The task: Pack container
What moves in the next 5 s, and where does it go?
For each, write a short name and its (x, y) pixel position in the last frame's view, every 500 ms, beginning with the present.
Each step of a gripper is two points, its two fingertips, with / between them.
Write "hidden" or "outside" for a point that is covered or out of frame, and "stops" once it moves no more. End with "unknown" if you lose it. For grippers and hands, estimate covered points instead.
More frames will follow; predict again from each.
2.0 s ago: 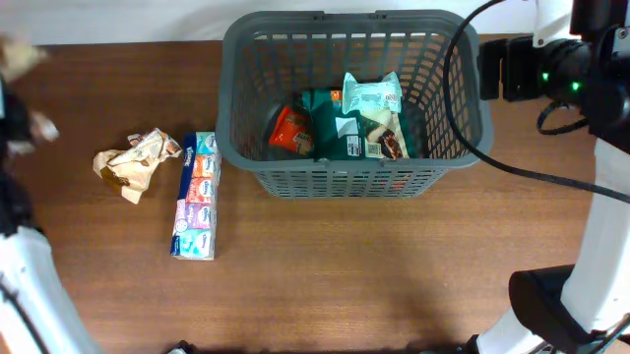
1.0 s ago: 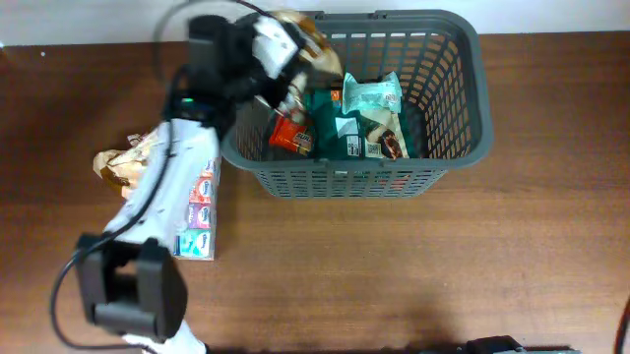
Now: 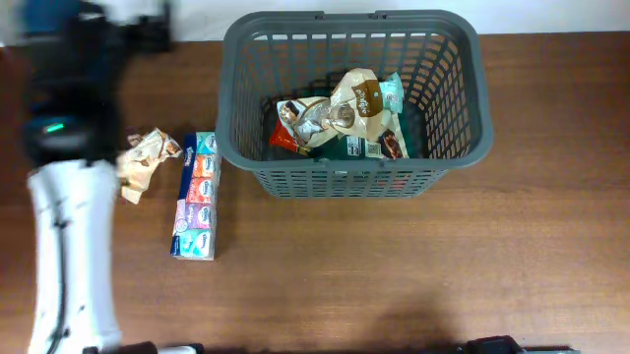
crumpled tan snack pouch: (136, 163) (136, 163) (136, 163) (141, 151) (128, 91) (182, 12) (366, 90) (393, 122) (397, 120) stops
robot's left gripper: outside/(148, 1) (74, 135)/(125, 134) (112, 136)/(150, 156) (149, 151)/(149, 151) (120, 87)/(120, 87) outside (357, 79)/(363, 100) (273, 13)/(305, 46) (97, 98)/(149, 86) (177, 199)/(216, 197) (200, 207)/(208, 208)

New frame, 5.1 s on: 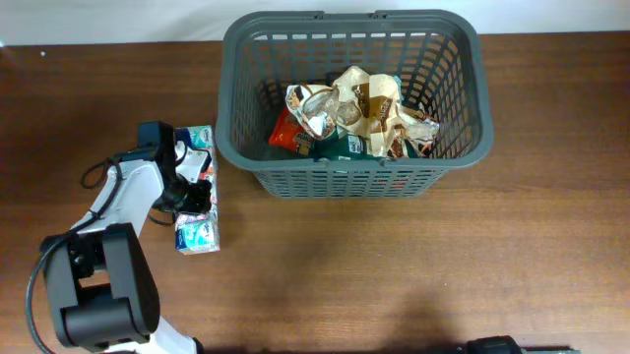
tan and brown snack pouch: (336, 103) (336, 103) (336, 103) (303, 103) (283, 100) stops
colourful Kleenex tissue multipack: (196, 189) (156, 53) (354, 65) (333, 99) (318, 117) stops
robot's left gripper: (201, 206)/(203, 206) (156, 31)/(164, 33) (348, 80)/(351, 88) (324, 140)/(327, 146) (291, 112)/(313, 150) (300, 15)/(339, 70) (171, 30)/(248, 75) (22, 203)/(127, 209) (26, 345)/(105, 324) (100, 252)/(158, 225) (136, 240)/(186, 215)
robot's right gripper: outside outside outside outside outside outside outside outside outside (540, 295)/(615, 311) (474, 254)/(534, 256)

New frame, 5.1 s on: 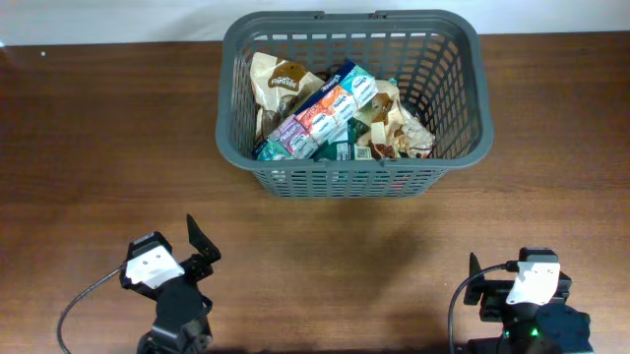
robot's left gripper: (139, 241)/(188, 216) (140, 243)/(189, 218) (140, 243)/(189, 218) (140, 243)/(189, 218) (140, 243)/(189, 218) (140, 243)/(189, 218) (140, 243)/(189, 218) (132, 231)/(179, 204) (103, 223)/(149, 200) (133, 220)/(178, 203) (145, 229)/(189, 211)
robot's right gripper: (473, 254)/(533, 256) (473, 254)/(533, 255) (469, 256)/(527, 256) (481, 211)/(542, 217) (477, 200)/(535, 207) (468, 208)/(523, 214) stops

